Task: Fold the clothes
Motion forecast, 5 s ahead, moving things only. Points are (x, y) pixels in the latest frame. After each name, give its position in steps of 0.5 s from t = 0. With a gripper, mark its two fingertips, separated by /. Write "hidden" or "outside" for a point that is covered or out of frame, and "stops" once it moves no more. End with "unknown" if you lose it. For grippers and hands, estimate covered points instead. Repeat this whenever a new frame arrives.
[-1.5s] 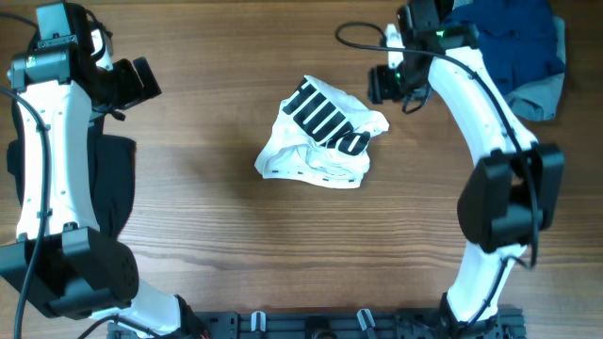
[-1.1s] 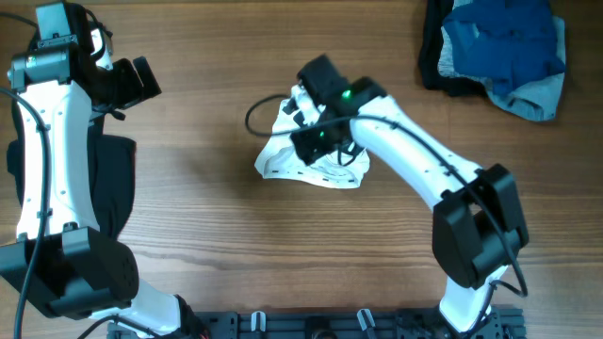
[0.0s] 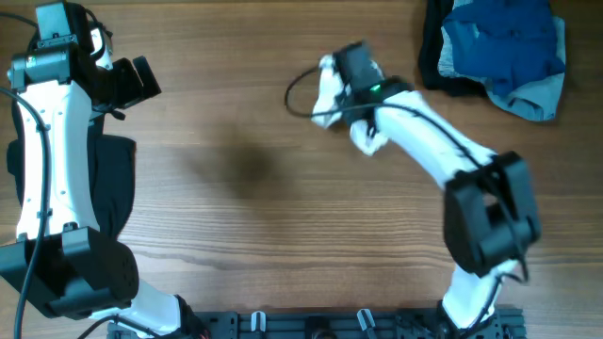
white shirt with black print: (351, 102) (490, 13) (518, 23) (511, 27) (504, 32) (497, 37) stops
robot's right gripper: (357, 100)/(363, 98) outside (539, 10)/(546, 10) (467, 10)/(513, 11) (496, 7)/(537, 20) outside outside (474, 95)/(548, 83) (423, 169)/(473, 161) (419, 176)/(468, 169) (419, 176)/(468, 169)

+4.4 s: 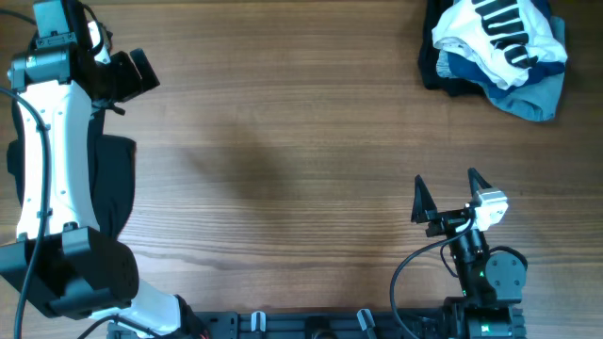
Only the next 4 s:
robot's left gripper: (107, 100)/(153, 78) (107, 100)/(153, 78) (95, 95)/(156, 78) (151, 167)/(202, 168) (160, 177)/(208, 178) stops

